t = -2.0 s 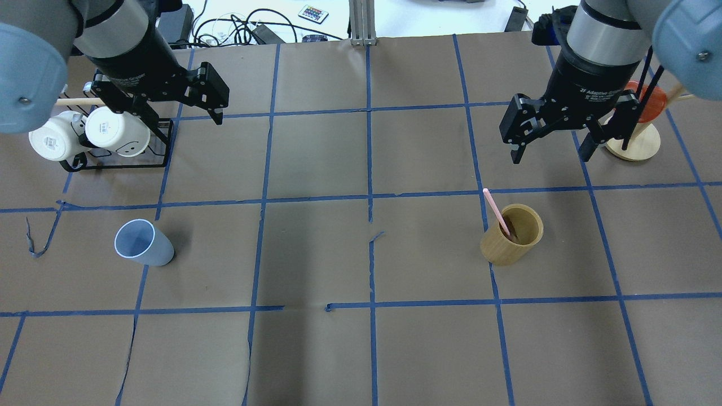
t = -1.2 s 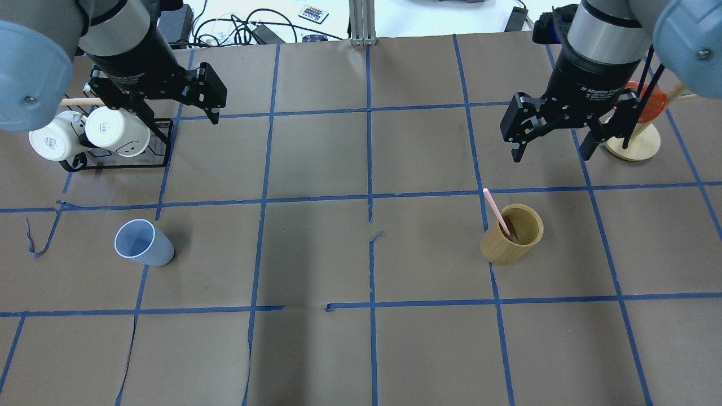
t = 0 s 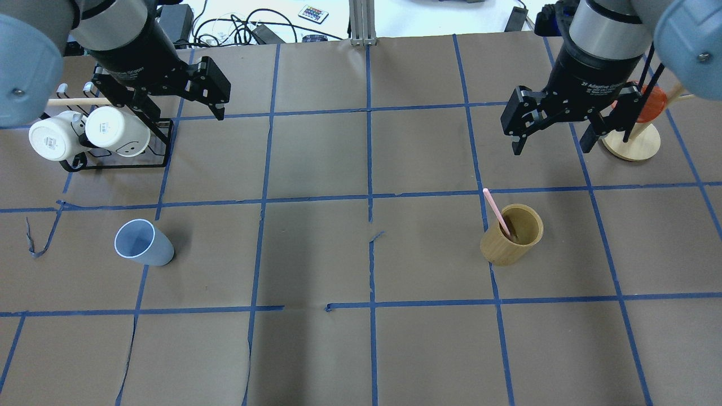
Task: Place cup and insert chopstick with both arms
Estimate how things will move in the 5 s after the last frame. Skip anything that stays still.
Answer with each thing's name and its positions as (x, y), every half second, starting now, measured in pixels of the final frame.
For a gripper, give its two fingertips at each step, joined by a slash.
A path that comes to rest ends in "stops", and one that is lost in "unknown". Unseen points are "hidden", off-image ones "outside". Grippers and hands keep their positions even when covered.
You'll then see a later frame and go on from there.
light blue cup: (144, 242) (144, 242) (144, 242) (144, 242) (144, 242) (144, 242) (144, 242) (144, 242) (147, 243) (173, 239) (222, 231)
robot's left gripper: (161, 118)/(219, 115) (160, 118)/(218, 115) (159, 118)/(217, 115) (154, 125)/(212, 122) (103, 157)/(152, 160) (85, 204)/(127, 207) (95, 219)/(135, 221) (99, 234)/(136, 234) (118, 246)/(138, 245) (135, 237)/(137, 238) (205, 234)/(207, 234)
robot's right gripper: (518, 150)/(581, 148) (518, 149)/(581, 147) (518, 149)/(581, 148) (517, 149)/(580, 148) (515, 157)/(577, 156) (510, 165)/(569, 166) (483, 151)/(534, 170) (488, 138)/(526, 171) (481, 150)/(511, 188) (474, 165)/(499, 201) (473, 189)/(491, 213)

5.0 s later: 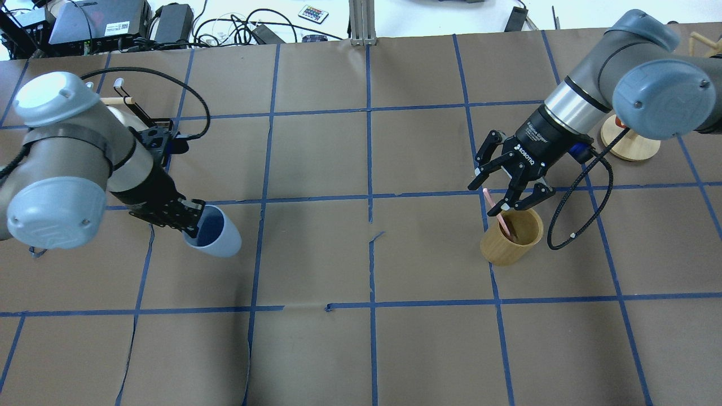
light blue cup: (212, 231) (313, 231) (356, 240) (362, 245) (365, 246) stops
pink chopstick: (500, 218) (501, 216) (506, 211) (512, 198) (517, 174) (516, 146) (485, 132) (453, 118) (413, 122) (386, 154) (371, 180)
tan bamboo holder: (511, 235) (511, 235) (513, 217) stops
robot's left gripper: (194, 233)/(196, 233) (295, 236)/(297, 236) (336, 245)/(339, 245) (342, 249)/(345, 249) (345, 251)/(347, 251) (349, 254)/(355, 253) (334, 226)/(366, 221) (246, 171)/(292, 169) (175, 143)/(230, 145) (152, 138)/(209, 139) (147, 136)/(205, 136)
robot's right gripper: (473, 188)/(491, 213) (475, 198)/(483, 208) (478, 196)/(480, 199) (485, 185)/(486, 188) (493, 164)/(495, 167) (491, 130)/(493, 133) (475, 94)/(477, 98) (446, 75)/(447, 78) (390, 95)/(391, 99) (363, 130)/(365, 133) (351, 157)/(352, 160)

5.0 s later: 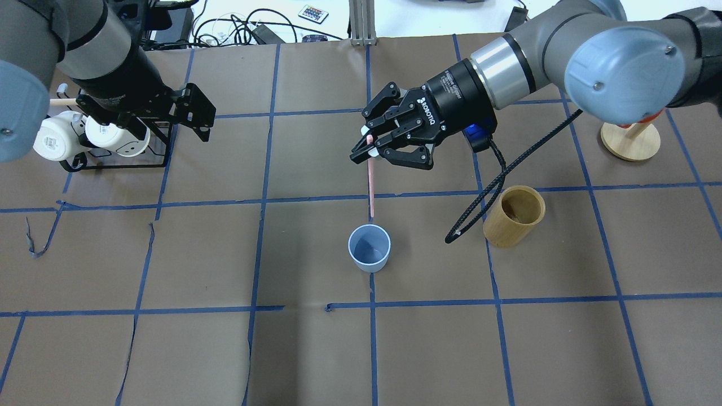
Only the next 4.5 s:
pink chopstick: (371, 178) (371, 192) (371, 203) (372, 226) (384, 226) stops
robot's right gripper: (351, 155)/(352, 158) (352, 170)/(353, 173) (353, 182)/(354, 185) (351, 187)/(354, 194) (355, 152)/(373, 197) (406, 109)/(438, 156) (477, 111)/(538, 135) (518, 115)/(587, 113) (507, 119)/(573, 116) (503, 124)/(568, 121)

